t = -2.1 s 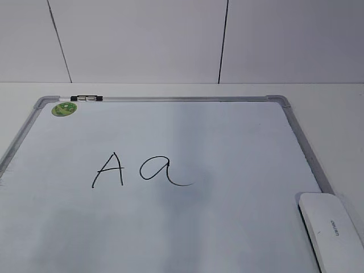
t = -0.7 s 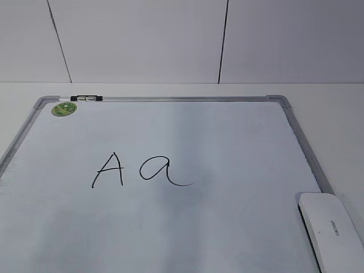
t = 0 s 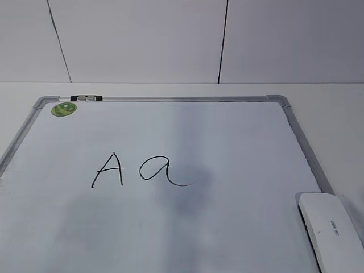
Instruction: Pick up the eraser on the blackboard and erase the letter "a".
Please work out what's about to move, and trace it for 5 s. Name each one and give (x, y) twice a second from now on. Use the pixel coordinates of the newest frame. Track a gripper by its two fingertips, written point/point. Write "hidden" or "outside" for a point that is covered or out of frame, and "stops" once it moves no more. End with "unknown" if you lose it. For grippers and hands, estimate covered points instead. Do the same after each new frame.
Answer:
robot's left gripper: outside outside outside outside outside outside/(23, 156) outside/(33, 155) (5, 162)/(37, 163) (11, 172)/(41, 172) (12, 175)/(41, 175) (14, 175)/(38, 175)
robot's right gripper: outside outside outside outside outside outside (363, 208)/outside outside outside stops

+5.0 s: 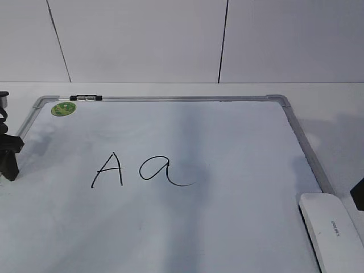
robot's left gripper: (14, 175)/(37, 175) (9, 175)/(30, 174) (15, 177)/(33, 176) (18, 177)/(26, 177) stops
robot's right gripper: (362, 207)/outside (362, 207)/outside (362, 207)/outside outside outside (361, 218)/outside outside (343, 222)/outside (328, 232)/outside (321, 221)/(362, 218) (314, 233)/(360, 228)

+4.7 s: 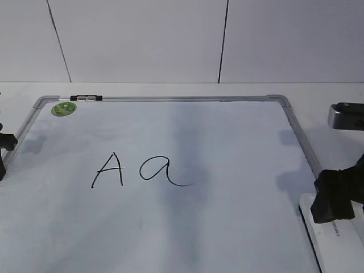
white board eraser: (335, 238) (335, 238) (335, 238) (335, 238) (334, 238) (334, 238) (337, 239) (320, 216) (299, 189) (276, 162) (224, 150)
robot's right gripper: (318, 220)/outside (312, 237)/(358, 232) (311, 239)/(358, 237) (306, 243)/(350, 241) (310, 242)/(347, 241) (310, 242)/(347, 241) (313, 245)/(349, 243) (315, 242)/(352, 240) (304, 204)/(339, 200) (256, 163)/(287, 154) (205, 152)/(233, 144)

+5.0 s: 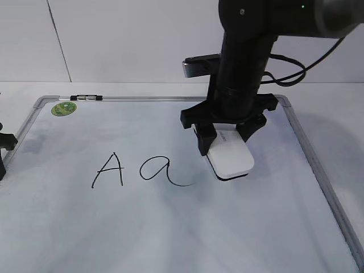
white board eraser: (224, 150) (190, 160) (191, 169) (195, 164) (188, 164) (181, 169) (173, 175) (164, 182) (165, 179) (181, 166) (181, 165)
robot's right gripper: (205, 152)/(233, 144) (172, 162)/(199, 153) (173, 173)/(199, 163) (178, 169)/(203, 157) (169, 168)/(194, 158) (168, 169)/(192, 158) (152, 182)/(177, 167) (139, 192)/(164, 175) (144, 186)/(169, 170) (165, 168)/(189, 155) (168, 166)/(191, 154)

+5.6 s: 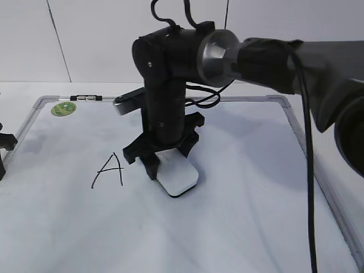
white board eraser: (171, 171) (157, 181) (173, 169) (188, 158) (198, 140) (227, 131) (274, 147) (303, 160) (311, 157) (308, 158) (305, 160)
robot's right gripper: (151, 177)/(175, 162) (136, 189)/(160, 172) (156, 174)/(180, 160) (174, 163)/(197, 150) (180, 148)/(203, 136) (193, 128)/(220, 120) (263, 144)/(291, 138) (285, 163)/(314, 158) (297, 159)/(327, 156) (291, 163)/(320, 161) (287, 163)/(316, 162)

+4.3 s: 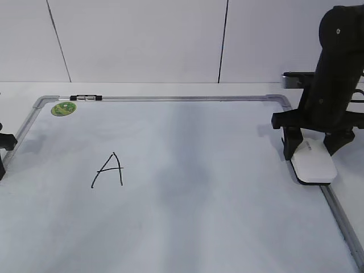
white board eraser: (310, 156) (305, 160) (304, 160) (304, 159) (301, 161) stops
robot's left gripper: (17, 178)/(24, 178) (17, 178)/(24, 178) (17, 178)/(23, 178) (17, 178)/(23, 178) (17, 178)/(23, 178) (17, 178)/(23, 178) (17, 178)/(23, 178) (17, 178)/(23, 178) (16, 178)/(24, 178) (15, 178)/(25, 178) (9, 180)/(26, 180)
robot's right gripper: (292, 158)/(321, 157) (288, 163)/(316, 161) (286, 161)/(314, 160) (286, 161)/(314, 159) (282, 163)/(311, 160) (282, 163)/(312, 161) (285, 163)/(316, 162) (284, 162)/(317, 161) (284, 150)/(317, 149) (281, 116)/(313, 115) (284, 102)/(318, 102)

